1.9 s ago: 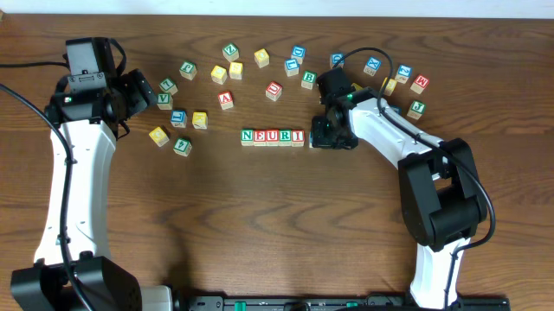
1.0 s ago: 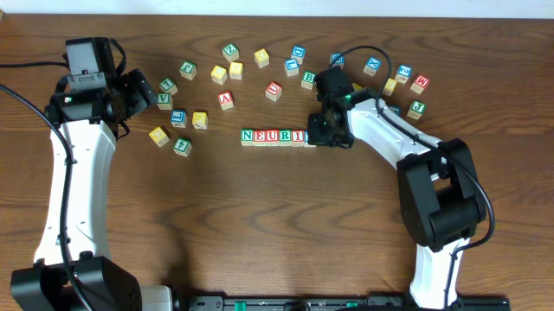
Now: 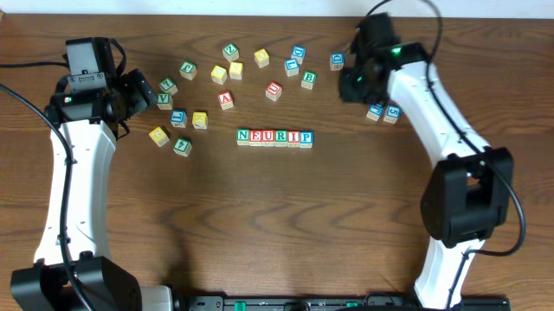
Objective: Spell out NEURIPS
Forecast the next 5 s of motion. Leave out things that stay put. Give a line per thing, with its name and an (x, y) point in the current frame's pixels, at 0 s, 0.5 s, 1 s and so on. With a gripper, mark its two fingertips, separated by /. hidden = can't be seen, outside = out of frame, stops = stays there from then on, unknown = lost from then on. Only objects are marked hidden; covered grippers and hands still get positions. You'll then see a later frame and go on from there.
yellow S block: hidden (388, 86) (388, 86) (388, 87) hidden hidden hidden (387, 88) (385, 87) (385, 90) (366, 104)
robot's right gripper: (343, 92)/(355, 93) (367, 71)/(382, 73) (382, 80)/(399, 86) (377, 74)/(401, 83) (382, 83)/(396, 88) (384, 86)/(394, 89) (384, 76)/(397, 78) (381, 78)/(396, 81) (383, 81)/(392, 83) (385, 85)/(392, 86) (374, 82)/(381, 84)

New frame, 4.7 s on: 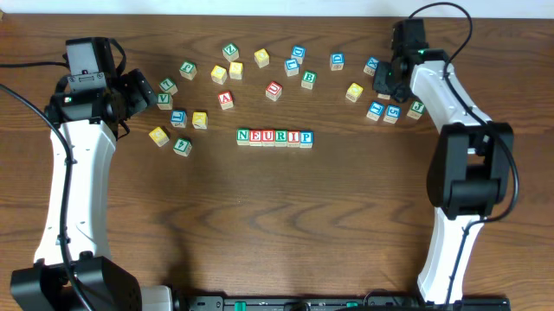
yellow S block: (385, 91) (354, 112) (328, 130) (321, 139) stops
robot's right gripper: (384, 83)/(391, 85) (354, 97)/(362, 99) (326, 126)/(333, 127) (316, 134)/(326, 134) (317, 136)/(328, 136) (323, 127)/(335, 127) (330, 138)/(340, 139) (330, 139)/(340, 140) (329, 140)/(339, 140) (327, 140)/(337, 141) (325, 142)/(335, 142)

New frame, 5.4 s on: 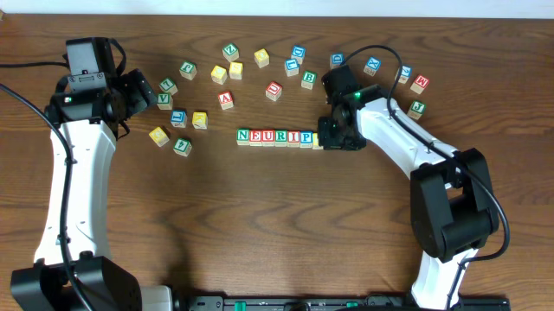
robot's right gripper: (326, 142)/(336, 143) (330, 147)/(330, 147) (319, 148)/(319, 148) (320, 148)/(320, 148) (320, 145)/(320, 145) (324, 139)/(324, 139) (333, 137)/(333, 137) (332, 139)/(332, 139) (330, 140)/(330, 140) stops

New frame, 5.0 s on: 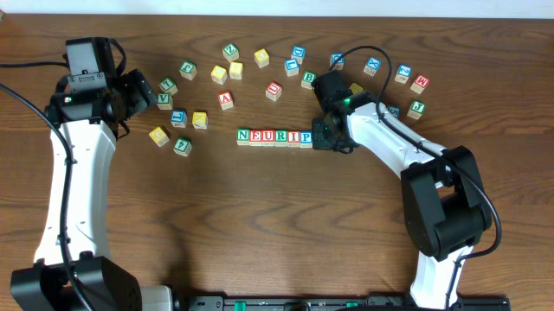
robot's right gripper: (328, 141)/(328, 141) (328, 143)/(328, 143) (342, 123)/(346, 123) (363, 115)/(372, 115) (367, 117)/(381, 119) (366, 116)/(389, 118) (363, 115)/(394, 118) (364, 113)/(412, 118) (366, 119)/(415, 123) (370, 118)/(419, 122) (370, 118)/(419, 122)

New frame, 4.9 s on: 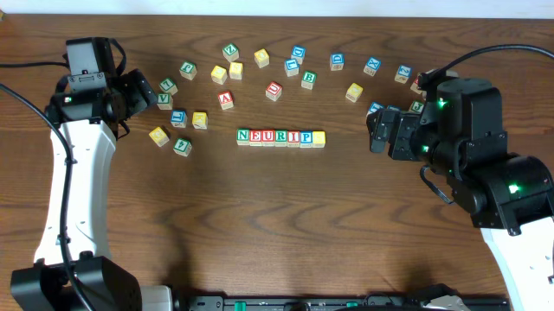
robot's left gripper: (98, 112)/(139, 90) (98, 112)/(139, 90) (98, 112)/(139, 90) (98, 112)/(139, 90) (98, 112)/(139, 90) (98, 112)/(139, 90) (94, 114)/(136, 92) (107, 156)/(148, 135) (126, 183)/(169, 172) (126, 180)/(174, 175) (126, 180)/(174, 175)
robot's right gripper: (370, 118)/(419, 122) (386, 113)/(437, 119) (420, 117)/(475, 120) (415, 164)/(464, 169) (408, 173)/(455, 177) stops

